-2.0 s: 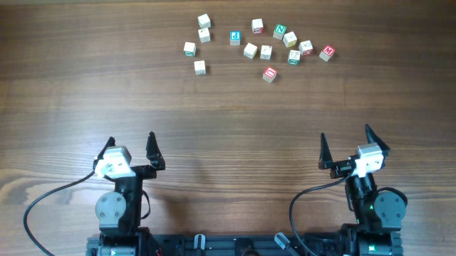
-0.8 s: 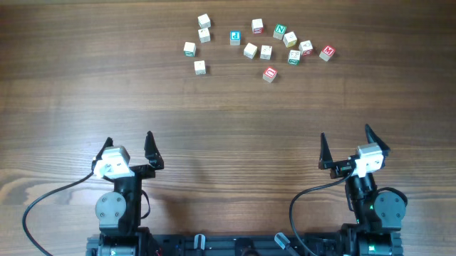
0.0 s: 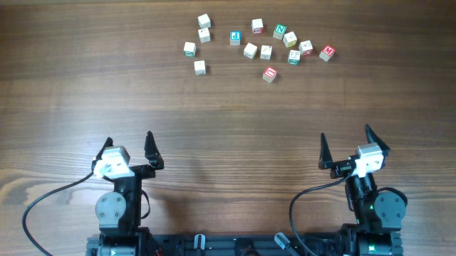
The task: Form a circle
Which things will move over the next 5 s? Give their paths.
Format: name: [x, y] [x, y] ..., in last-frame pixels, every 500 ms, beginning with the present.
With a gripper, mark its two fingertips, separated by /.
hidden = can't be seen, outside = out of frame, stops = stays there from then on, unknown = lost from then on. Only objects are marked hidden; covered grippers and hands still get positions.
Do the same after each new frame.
robot's left gripper: [112, 138]/[149, 133] [112, 138]/[149, 133] [113, 135]/[151, 131] [120, 122]/[161, 128] [132, 95]/[171, 103] [138, 107]/[174, 114] [141, 119]/[176, 124] stops
robot's right gripper: [324, 134]/[364, 125] [324, 134]/[364, 125] [324, 134]/[364, 125] [324, 134]/[364, 125] [324, 134]/[364, 125] [321, 133]/[360, 124] [326, 129]/[350, 123] [321, 86]/[350, 94] [283, 57]/[308, 66] [262, 58]/[287, 70] [259, 65]/[279, 75]

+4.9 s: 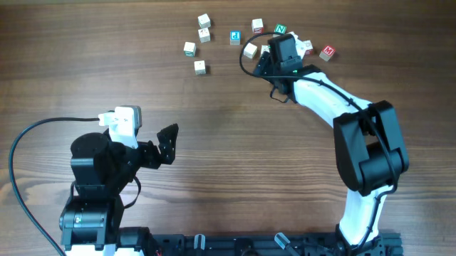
white block with green side: [250, 50] [250, 50] [250, 50] [250, 50] [250, 50] hidden hidden hidden hidden hidden [174, 95]
robot's right gripper: [260, 63]/[282, 74] [265, 71]/[273, 75] [231, 83]/[238, 83] [191, 118]/[201, 116] [194, 109]/[207, 108] [205, 64]/[231, 69] [228, 46]/[255, 50] [230, 39]/[253, 47] [244, 50]/[251, 51] [196, 53]/[202, 52] [173, 87]/[180, 85]

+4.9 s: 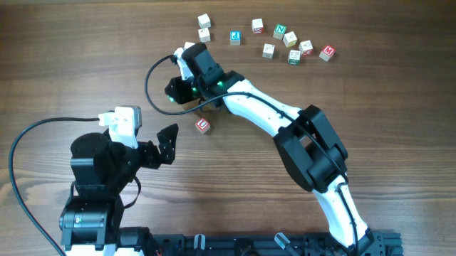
white block with green side: [172, 95] [181, 95] [173, 105] stops
robot's right gripper: [169, 90]/[176, 88] [176, 91]/[184, 89] [169, 101]/[188, 95] [185, 41]/[214, 36] [190, 66]/[212, 62] [197, 72]/[205, 70] [199, 96]/[206, 95] [187, 105]/[211, 99] [258, 61]/[292, 70] [318, 113]/[353, 125] [354, 102]/[392, 123]

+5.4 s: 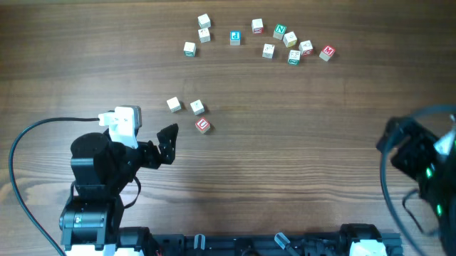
robot's left gripper: [141, 122]/[176, 126] [141, 127]/[176, 130] [141, 127]/[176, 130] [142, 125]/[177, 128] [148, 119]/[181, 124] [163, 127]/[193, 128] [157, 120]/[187, 112] [153, 105]/[179, 93] [157, 108]/[181, 94] [163, 107]/[179, 98] [165, 107]/[176, 100]
robot's right gripper: [394, 120]/[437, 147] [379, 144]/[416, 171] stops

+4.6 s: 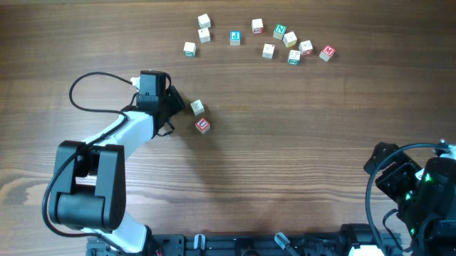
robot's left gripper: [163, 107]/[179, 98] [166, 107]/[176, 100] [168, 108]/[175, 101] [175, 109]/[182, 102] [179, 111]/[186, 103] [180, 109]/[185, 103] [177, 109]/[183, 102] stops

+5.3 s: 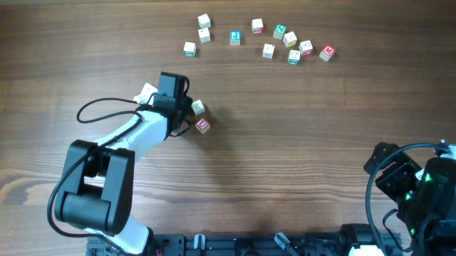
robot's left gripper: [176, 113]/[183, 101] [176, 114]/[184, 100] [172, 116]/[183, 94] [167, 112]/[171, 102] [167, 107]/[169, 103] [167, 105]/[168, 103] [167, 104]/[168, 103] [170, 103]/[170, 103] stops

